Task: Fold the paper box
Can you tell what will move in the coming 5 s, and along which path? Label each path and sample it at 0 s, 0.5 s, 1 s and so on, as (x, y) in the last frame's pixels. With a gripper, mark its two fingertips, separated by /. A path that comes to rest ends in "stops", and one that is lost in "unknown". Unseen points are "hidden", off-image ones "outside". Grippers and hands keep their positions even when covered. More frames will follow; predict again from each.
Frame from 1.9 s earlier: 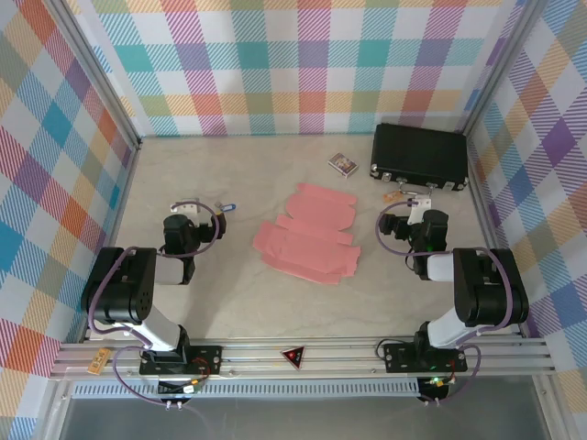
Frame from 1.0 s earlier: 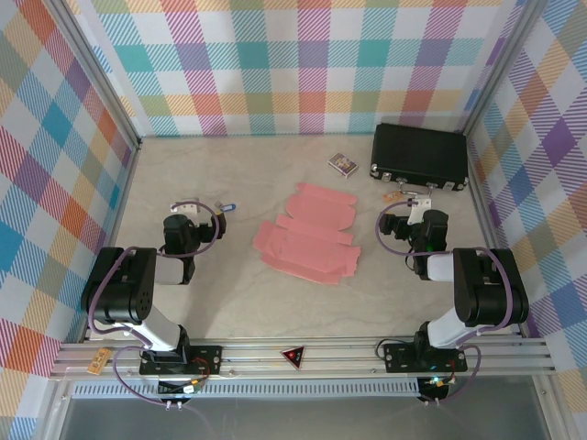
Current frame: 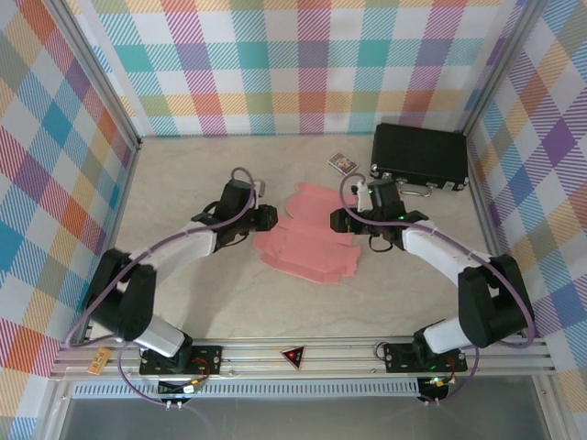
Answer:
pink paper box: (308, 236) (308, 236) (307, 236) (306, 236) (306, 236) (305, 236) (300, 241) (296, 245) stops
robot's left gripper: (267, 215)/(274, 214) (284, 232)/(284, 232) (284, 252)/(284, 252) (298, 251)/(301, 251) (288, 202)/(288, 202) (283, 215)/(283, 215) (270, 241)/(270, 241) (290, 259)/(290, 259) (294, 239)/(299, 238) (270, 190)/(282, 188) (273, 196)/(285, 195)
robot's right gripper: (333, 220)/(351, 220) (332, 240)/(335, 240) (326, 236)/(328, 237) (324, 226)/(326, 227) (328, 245)/(328, 245) (327, 250)/(327, 250) (323, 231)/(324, 231) (305, 217)/(306, 217) (303, 214)/(304, 214) (310, 231)/(311, 231) (309, 235)/(310, 235)

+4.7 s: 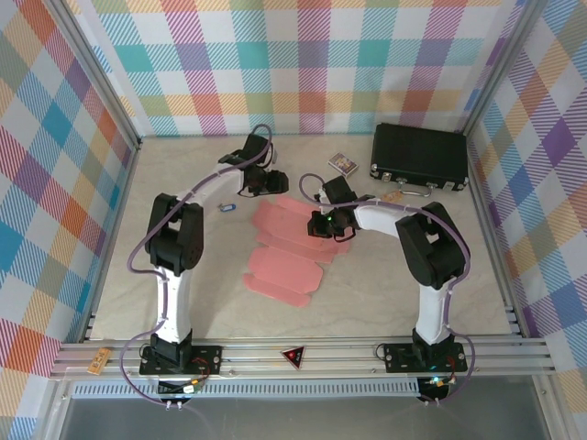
robot's left gripper: (271, 189)/(284, 188) (272, 198)/(284, 198) (277, 202)/(287, 201) (286, 201)/(292, 201) (291, 202)/(298, 201) (271, 208)/(285, 208) (278, 239)/(283, 238) (290, 255)/(292, 255) stops
robot's right gripper: (309, 233)/(310, 233) (309, 235)/(310, 235) (309, 235)/(309, 235) (308, 235)/(309, 235) (307, 234)/(308, 234) (308, 234)/(308, 234) (310, 233)/(310, 233) (305, 223)/(312, 222) (332, 204)/(344, 205) (341, 207)/(353, 207) (337, 210)/(350, 211)

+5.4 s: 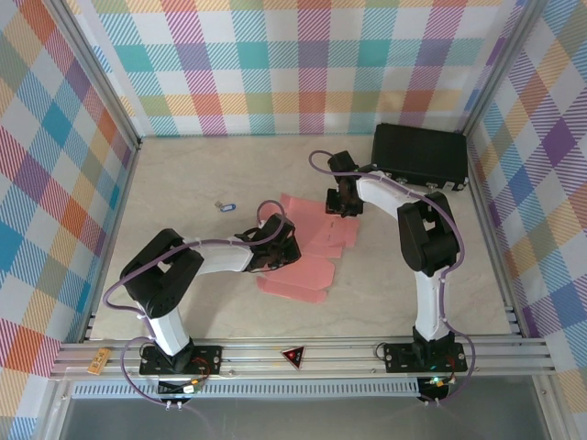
robot's left gripper: (295, 254)/(297, 254) (297, 253)/(299, 253) (299, 252)/(302, 251) (286, 231)/(298, 228) (248, 240)/(264, 236) (260, 242)/(271, 238) (265, 241)/(273, 237) (274, 235)/(282, 233) (284, 236)/(292, 234) (278, 231)/(287, 230) (298, 244)/(298, 244)
robot's right gripper: (332, 211)/(343, 212) (323, 209)/(333, 210) (317, 204)/(328, 205) (320, 207)/(331, 207) (315, 238)/(319, 238) (315, 244)/(318, 244) (315, 244)/(318, 244) (313, 243)/(315, 243) (312, 243)/(315, 243) (319, 232)/(323, 232) (340, 234)/(348, 236)

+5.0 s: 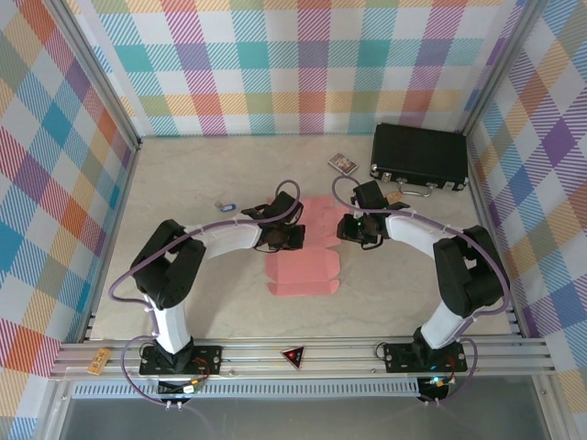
robot's left gripper: (298, 242)/(298, 242) (297, 246)/(297, 246) (297, 246)/(297, 246) (297, 246)/(297, 246) (296, 246)/(296, 246) (296, 238)/(298, 238) (291, 263)/(291, 263) (281, 263)/(281, 263) (275, 254)/(276, 254) stops
robot's right gripper: (340, 234)/(348, 236) (333, 237)/(345, 240) (327, 237)/(336, 239) (317, 239)/(322, 240) (317, 237)/(323, 239) (317, 215)/(326, 216) (308, 215)/(311, 215) (319, 229)/(322, 229) (322, 246)/(327, 246) (329, 209)/(340, 208) (334, 219)/(348, 217)

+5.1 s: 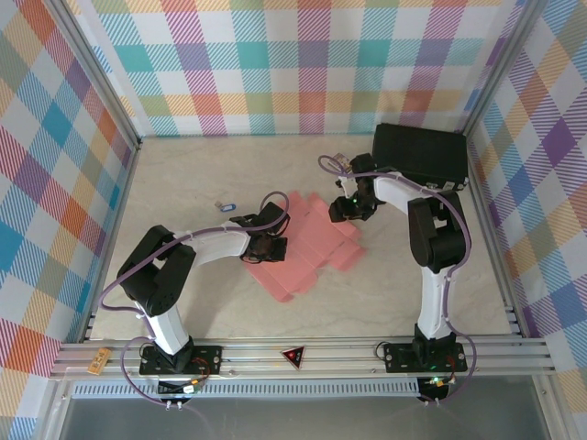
pink paper box: (305, 243) (305, 243) (305, 244) (305, 243) (305, 242) (307, 239) (304, 237) (304, 231) (298, 232) stops
robot's left gripper: (276, 254)/(276, 254) (276, 254)/(276, 254) (276, 254)/(276, 254) (276, 254)/(276, 254) (277, 254)/(277, 254) (285, 251)/(285, 251) (283, 242)/(291, 240) (267, 257)/(271, 256) (271, 257)/(271, 257) (277, 250)/(277, 250) (265, 248)/(273, 245)
robot's right gripper: (333, 220)/(347, 218) (331, 222)/(342, 220) (329, 223)/(338, 221) (332, 220)/(337, 219) (334, 219)/(337, 218) (333, 210)/(334, 209) (325, 205)/(326, 204) (317, 195)/(317, 194) (305, 199)/(306, 197) (296, 201)/(297, 200) (296, 201)/(296, 200)

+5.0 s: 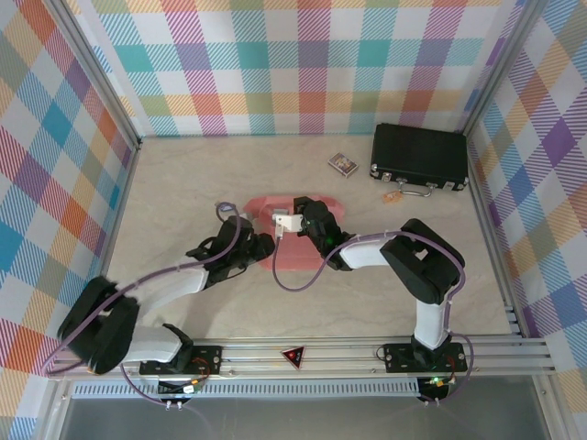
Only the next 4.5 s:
robot's left gripper: (261, 246)/(271, 243) (204, 231)/(218, 224) (226, 217)/(240, 215) (242, 215)/(254, 215) (251, 215)/(261, 216) (256, 217)/(265, 217) (261, 215)/(270, 215) (264, 212)/(272, 212) stops

